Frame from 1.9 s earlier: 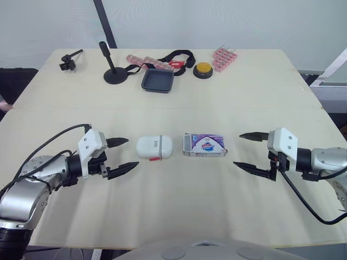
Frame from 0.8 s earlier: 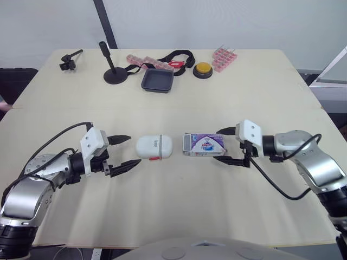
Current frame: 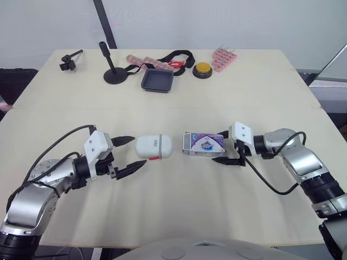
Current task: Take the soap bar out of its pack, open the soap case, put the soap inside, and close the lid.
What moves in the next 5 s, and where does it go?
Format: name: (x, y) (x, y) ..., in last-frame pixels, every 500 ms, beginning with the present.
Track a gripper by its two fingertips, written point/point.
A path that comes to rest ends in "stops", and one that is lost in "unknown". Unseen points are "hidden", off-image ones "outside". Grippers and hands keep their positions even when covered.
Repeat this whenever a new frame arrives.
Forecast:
purple and white soap carton: (203, 145) (203, 144) (208, 146) (218, 148) (225, 148) (230, 149) (241, 151) (269, 137) (272, 119) (275, 123) (275, 123)
right gripper: (215, 135)/(211, 159) (216, 136)/(211, 154) (221, 137)/(217, 156) (232, 138)/(228, 158) (239, 138)/(236, 157) (245, 140)/(242, 159) (255, 142)/(253, 161) (287, 132)/(280, 150) (286, 120)/(275, 133) (303, 112)/(287, 132) (221, 128)/(218, 158)

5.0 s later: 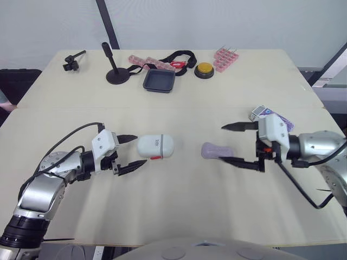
white soap case body: (151, 147) (151, 147) (152, 147) (152, 147) (151, 148) (150, 149) (156, 154) (161, 154) stops
white soap case lid: (169, 146) (169, 146) (170, 146) (171, 146) (171, 146) (170, 146) (177, 152) (182, 152) stops
left gripper: (138, 137)/(147, 160) (143, 137)/(150, 160) (149, 136)/(152, 159) (154, 136)/(155, 159) (154, 136)/(155, 162) (155, 136)/(155, 165) (161, 142)/(161, 170) (166, 140)/(165, 169) stops
right gripper: (221, 128)/(218, 158) (217, 132)/(213, 162) (213, 137)/(209, 166) (208, 141)/(204, 171) (203, 138)/(197, 157) (197, 135)/(190, 143) (182, 145)/(176, 148) (175, 150)/(169, 153) stops

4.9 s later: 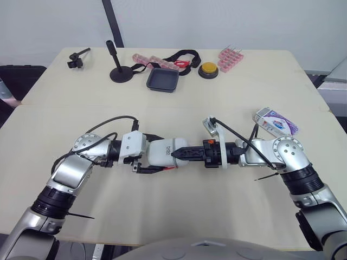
white soap case lid: (182, 152) (182, 151) (182, 152) (185, 152) (195, 149) (205, 145) (225, 140) (266, 148) (273, 156) (271, 156) (269, 155)
grey ribbed soap tray: hidden hidden hidden hidden hidden hidden (168, 155) (171, 154) (172, 154) (170, 151) (166, 147)
left gripper: (166, 140)/(165, 168) (166, 140)/(165, 168) (167, 140)/(166, 169) (167, 141)/(166, 170) (165, 142)/(164, 170) (164, 143)/(163, 171) (165, 142)/(164, 170) (168, 141)/(166, 167) (169, 141)/(168, 167) (167, 138)/(166, 165) (163, 135)/(162, 161)
right gripper: (177, 152)/(171, 154) (177, 151)/(172, 153) (178, 152)/(174, 154) (181, 153)/(178, 154) (192, 150)/(188, 151) (202, 147)/(198, 148) (220, 142)/(217, 143) (258, 151)/(258, 152) (265, 155)/(266, 157) (251, 146)/(250, 159) (234, 134)/(231, 161)

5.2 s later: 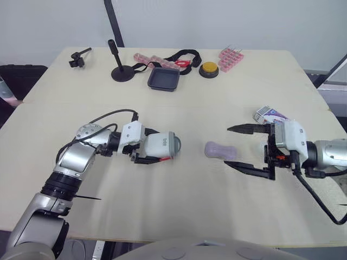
white soap case body: (159, 146) (167, 146) (176, 146) (168, 147) (156, 149) (141, 147) (137, 152) stops
grey ribbed soap tray: (165, 145) (172, 147) (182, 147) (178, 149) (177, 152) stops
left gripper: (162, 134)/(161, 160) (169, 135)/(168, 159) (177, 135)/(176, 159) (169, 136)/(167, 159) (157, 138)/(155, 160) (142, 136)/(140, 160) (139, 140)/(136, 165) (137, 138)/(134, 162) (151, 129)/(153, 155) (151, 134)/(151, 161) (152, 136)/(153, 163)
right gripper: (227, 129)/(223, 161) (223, 137)/(222, 169) (218, 146)/(218, 177) (217, 145)/(217, 176) (216, 145)/(216, 175) (213, 146)/(214, 177) (214, 143)/(215, 175) (214, 144)/(215, 175) (218, 134)/(216, 162) (214, 136)/(213, 164) (218, 139)/(215, 164)

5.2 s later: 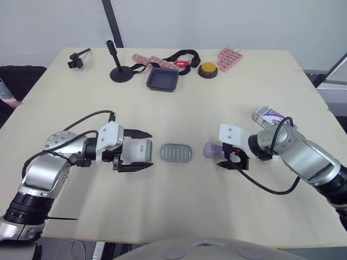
purple soap bar: (220, 152) (220, 152) (220, 152) (213, 150) (193, 146) (176, 147) (174, 148) stops
left gripper: (153, 136)/(154, 164) (153, 136)/(156, 164) (153, 136)/(156, 164) (151, 137)/(153, 165) (143, 135)/(145, 163) (139, 135)/(140, 163) (140, 136)/(141, 164) (140, 136)/(142, 164) (141, 135)/(143, 163) stops
right gripper: (220, 141)/(216, 164) (218, 143)/(215, 162) (221, 145)/(218, 160) (215, 144)/(213, 158) (195, 140)/(193, 154) (179, 140)/(177, 154) (176, 141)/(174, 154) (176, 141)/(174, 157) (182, 139)/(179, 160) (191, 138)/(190, 163) (197, 136)/(196, 163)

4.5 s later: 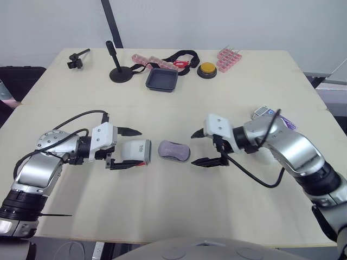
left gripper: (143, 134)/(144, 161) (143, 134)/(144, 161) (144, 134)/(144, 161) (138, 135)/(139, 160) (135, 138)/(136, 163) (140, 140)/(138, 165) stops
right gripper: (191, 138)/(190, 163) (197, 136)/(196, 163) (203, 134)/(201, 163) (197, 134)/(195, 162) (192, 138)/(191, 167) (192, 141)/(190, 170) (194, 137)/(191, 164) (190, 137)/(187, 164) (185, 139)/(182, 165) (180, 141)/(177, 166) (179, 142)/(176, 162)

